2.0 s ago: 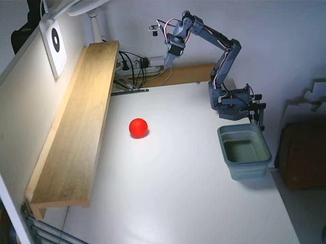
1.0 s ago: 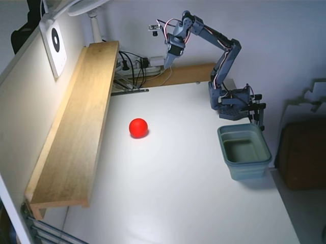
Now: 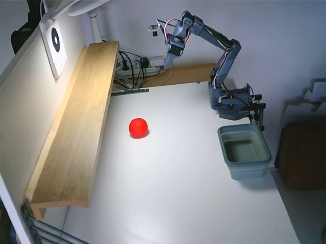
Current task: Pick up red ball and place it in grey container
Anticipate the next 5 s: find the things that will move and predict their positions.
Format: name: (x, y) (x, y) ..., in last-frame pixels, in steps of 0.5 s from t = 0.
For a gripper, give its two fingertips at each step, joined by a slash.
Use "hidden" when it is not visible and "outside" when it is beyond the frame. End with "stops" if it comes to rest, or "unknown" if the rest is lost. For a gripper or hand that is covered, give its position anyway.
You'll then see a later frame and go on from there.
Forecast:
gripper: (165, 69)/(165, 69) (165, 69)/(164, 77) (165, 70)/(166, 80) (168, 74)/(169, 83) (166, 76)/(167, 85) (166, 77)/(167, 87) (167, 85)/(168, 95) (169, 93)/(170, 104) (169, 99)/(170, 109) (157, 106)/(157, 117) (158, 113)/(163, 124)

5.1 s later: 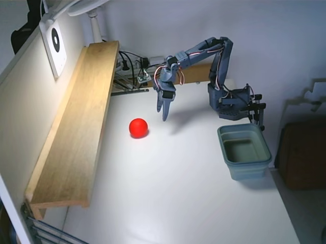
red ball: (139, 128) (139, 128) (137, 128) (136, 129) (133, 130) (133, 130) (133, 130) (132, 130) (137, 129) (144, 126) (151, 124)
gripper: (158, 112)/(162, 123) (156, 112)/(160, 123) (155, 114)/(159, 125) (141, 123)/(144, 135) (132, 126)/(135, 137) (131, 125)/(134, 137) (131, 127)/(133, 135) (131, 127)/(133, 135) (132, 127)/(134, 135) (142, 125)/(144, 132) (149, 121)/(151, 128)

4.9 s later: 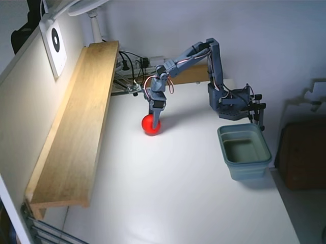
red ball: (151, 124) (150, 122) (152, 121) (149, 111) (146, 103) (146, 100) (156, 107) (188, 117) (217, 122) (236, 122) (238, 135)
gripper: (149, 122)/(152, 130) (148, 120)/(151, 128) (150, 120)/(153, 128) (147, 111)/(149, 118) (144, 98)/(147, 106) (143, 95)/(146, 102) (152, 106)/(159, 113) (178, 120)/(193, 124) (205, 125)/(223, 127) (233, 126)/(252, 125) (233, 125)/(260, 124)

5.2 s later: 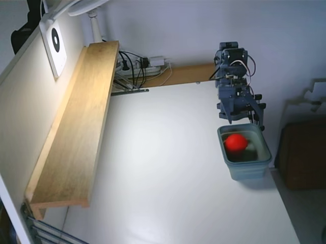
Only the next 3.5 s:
red ball: (236, 144) (248, 149) stops
gripper: (233, 124)/(262, 123) (232, 124)/(261, 123) (212, 122)/(235, 123) (183, 109)/(197, 113) (165, 92)/(170, 96) (162, 78)/(162, 80) (164, 71)/(164, 71) (165, 69)/(165, 69)

